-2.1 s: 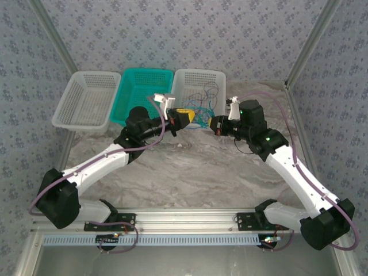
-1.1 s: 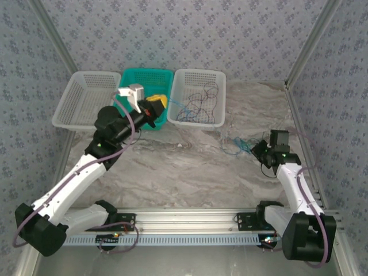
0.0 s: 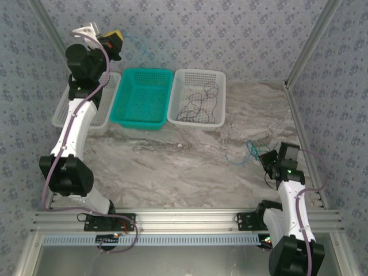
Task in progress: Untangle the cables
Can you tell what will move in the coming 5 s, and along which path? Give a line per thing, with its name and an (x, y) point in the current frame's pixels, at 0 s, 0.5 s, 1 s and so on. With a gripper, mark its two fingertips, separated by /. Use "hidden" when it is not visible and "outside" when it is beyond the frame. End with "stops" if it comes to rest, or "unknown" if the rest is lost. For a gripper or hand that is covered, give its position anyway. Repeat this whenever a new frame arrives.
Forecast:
thin blue cable: (152, 60) (151, 88) (152, 106) stops
thin blue cable: (243, 156) (244, 156) (244, 152) (227, 119) (192, 113) (192, 110) (191, 108) (179, 109) (148, 106) (144, 105) hidden
thicker blue cable: (252, 148) (252, 148) (250, 143) (223, 110) (193, 107) (194, 106) (201, 107) (227, 113) (236, 115) (233, 116) (212, 117)
green cable: (256, 152) (257, 151) (255, 147) (232, 114) (201, 109) (202, 107) (209, 108) (234, 117) (242, 120) (240, 122) (219, 120)
green cable: (262, 151) (262, 150) (260, 145) (241, 112) (212, 105) (213, 105) (219, 106) (242, 113) (252, 116) (249, 117) (228, 118)
robot's left gripper: (118, 32)/(119, 32) (129, 75)/(130, 75) (131, 92)/(141, 90) (133, 76)/(146, 79) (174, 108)/(181, 119) (190, 115)/(193, 117) (188, 112)/(188, 112) (179, 110)/(180, 110) (143, 79)/(143, 79) (140, 91)/(147, 88) (157, 88)/(164, 89)
robot's right gripper: (263, 159)/(263, 159) (264, 158)/(264, 159) (262, 154)/(262, 154) (240, 116)/(241, 116) (210, 107)/(210, 107) (207, 106)/(207, 106) (216, 104)/(216, 104) (245, 118)/(245, 118) (251, 122)/(252, 122) (251, 124)/(251, 124) (228, 119)/(228, 119)

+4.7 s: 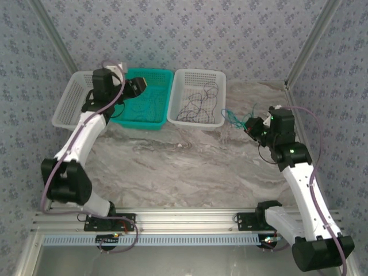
thicker blue cable: (231, 117) (199, 117) (197, 119) (198, 122) (210, 127) (220, 129) (213, 127) (212, 132) (194, 128) (163, 116) (145, 109)
green cable: (239, 122) (206, 119) (202, 119) (201, 118) (217, 123) (233, 129) (225, 127) (231, 138) (241, 153) (250, 163) (255, 168)
green cable: (248, 117) (214, 118) (209, 117) (209, 117) (225, 121) (241, 125) (234, 123) (238, 139) (245, 155) (252, 163) (256, 167)
robot's left gripper: (138, 84)/(145, 82) (174, 106)/(180, 110) (184, 121)/(188, 122) (186, 121)/(186, 121) (180, 118)/(180, 118) (183, 119)/(187, 121) (200, 131)/(206, 133) (203, 134)/(203, 134) (204, 136)/(204, 136) (150, 86)/(151, 86) (133, 96)/(146, 91)
robot's right gripper: (246, 123)/(246, 123) (216, 117)/(216, 117) (208, 117)/(208, 117) (210, 116)/(210, 116) (237, 120)/(238, 120) (242, 133)/(242, 134) (231, 127)/(231, 127) (237, 150)/(240, 153) (242, 147)/(249, 154) (245, 145)/(253, 152) (248, 147)/(256, 155)

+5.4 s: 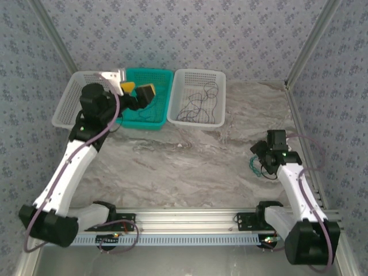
green cable: (254, 166) (257, 161) (231, 137) (197, 116) (193, 115) (195, 112) (195, 111) (194, 111) (160, 114) (137, 110) (99, 89)
green cable: (255, 165) (257, 159) (232, 137) (199, 120) (195, 120) (196, 115) (194, 112) (210, 110) (243, 114) (257, 119) (256, 120)
robot's left gripper: (134, 85)/(152, 86) (154, 122)/(168, 125) (163, 117)/(176, 120) (174, 114)/(184, 109) (188, 118)/(192, 113) (190, 113)/(191, 111) (195, 114)/(196, 113) (182, 109)/(182, 109) (151, 106)/(151, 106) (136, 96)/(136, 96) (92, 81)/(92, 81)
robot's right gripper: (256, 150)/(267, 164) (259, 154)/(259, 154) (234, 120)/(235, 120) (197, 132)/(198, 131) (194, 130)/(194, 129) (197, 122)/(197, 122) (194, 123)/(194, 123) (214, 119)/(214, 119) (258, 127)/(258, 127) (255, 128)/(255, 128) (254, 130)/(254, 130)

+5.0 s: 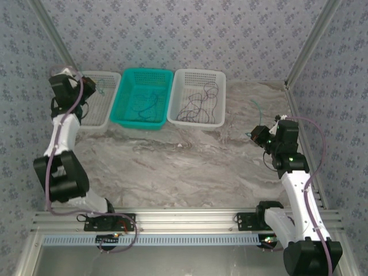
green cable: (99, 89) (102, 107) hidden (102, 107) (102, 107) (102, 107) (102, 107) hidden (102, 107) stops
green cable: (256, 120) (251, 118) (218, 106) (188, 106) (175, 115) (175, 118) (173, 118) (163, 112) (163, 116) (109, 81) (77, 64)
robot's left gripper: (92, 81)/(92, 81) (85, 89)/(93, 79) (151, 99)/(161, 100) (173, 108)/(186, 110) (170, 101)/(170, 101) (169, 100)/(169, 100) (168, 101)/(168, 101) (128, 97)/(128, 97) (121, 104)/(121, 104) (96, 66)/(96, 66) (60, 38)/(60, 38)
robot's right gripper: (254, 130)/(254, 130) (249, 128)/(250, 128) (219, 113)/(219, 113) (187, 114)/(188, 114) (177, 118)/(177, 118) (185, 123)/(189, 122) (177, 122)/(179, 122) (204, 120)/(204, 120) (213, 122)/(214, 122) (212, 113)/(220, 114) (216, 114)/(228, 117)

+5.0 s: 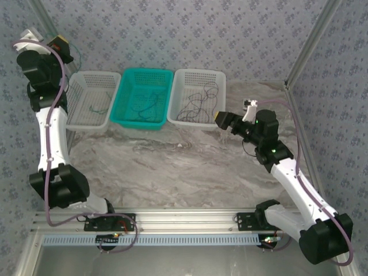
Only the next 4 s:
green cable: (77, 64) (89, 86) (90, 100) (95, 107) stops
robot's left gripper: (60, 38)/(60, 38) (74, 55)/(74, 55) (86, 88)/(88, 86) (80, 97)/(95, 85) (54, 69)/(70, 55) (94, 97)/(110, 86) (133, 128)/(152, 134) (108, 143)/(130, 143) (104, 136)/(124, 134)
robot's right gripper: (216, 114)/(228, 117) (219, 115)/(230, 118) (219, 117)/(230, 120) (219, 118)/(230, 122) (218, 118)/(230, 122) (232, 118)/(248, 124) (256, 125)/(276, 132) (251, 135)/(270, 138) (249, 131)/(268, 133)

